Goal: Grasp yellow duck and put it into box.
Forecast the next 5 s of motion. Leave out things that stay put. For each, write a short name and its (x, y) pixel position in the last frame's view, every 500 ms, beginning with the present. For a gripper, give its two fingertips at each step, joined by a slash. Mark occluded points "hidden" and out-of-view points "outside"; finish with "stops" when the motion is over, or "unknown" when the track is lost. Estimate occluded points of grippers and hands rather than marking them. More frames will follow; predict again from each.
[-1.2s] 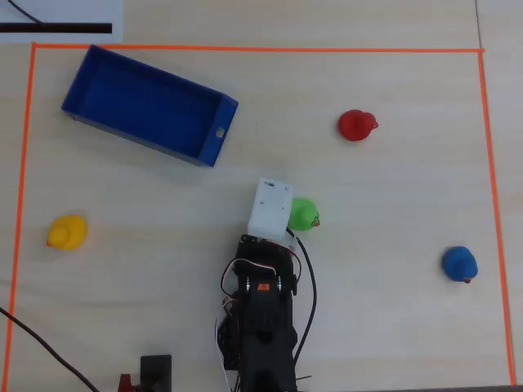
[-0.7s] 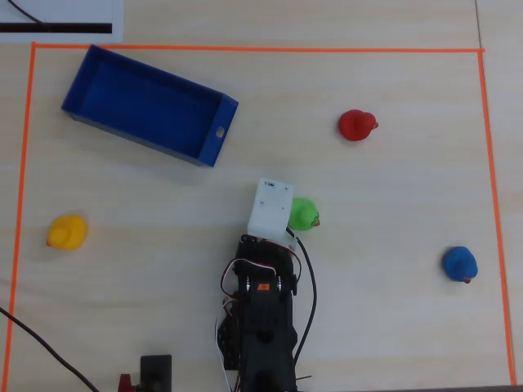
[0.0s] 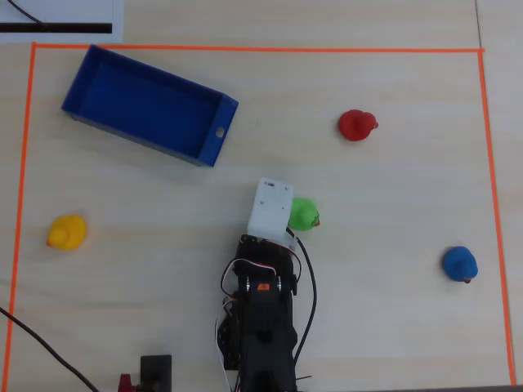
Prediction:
yellow rubber duck: (67, 233) (67, 233) (67, 233) (67, 233) (67, 233) (67, 233) hidden hidden hidden hidden (129, 119)
gripper: (261, 241)/(256, 240) (254, 241)/(250, 240) (256, 241)/(256, 241) (237, 226)/(203, 214) (142, 238)/(94, 230) (97, 231)/(45, 222) (85, 238)/(33, 238) (82, 237)/(32, 237) (87, 239)/(61, 238) (96, 232)/(89, 231) (157, 82)/(149, 79)

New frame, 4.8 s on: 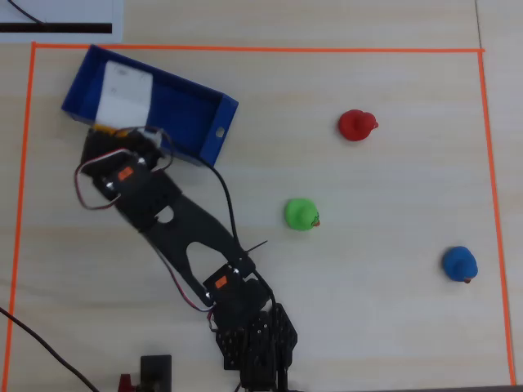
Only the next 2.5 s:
yellow rubber duck: (108, 139) (160, 88) (156, 116) (158, 127) stops
gripper: (117, 135)/(109, 132) (158, 98)/(151, 94) (159, 119)/(119, 102) (198, 131)/(195, 131) (244, 227)/(244, 227) (247, 241)/(245, 241)

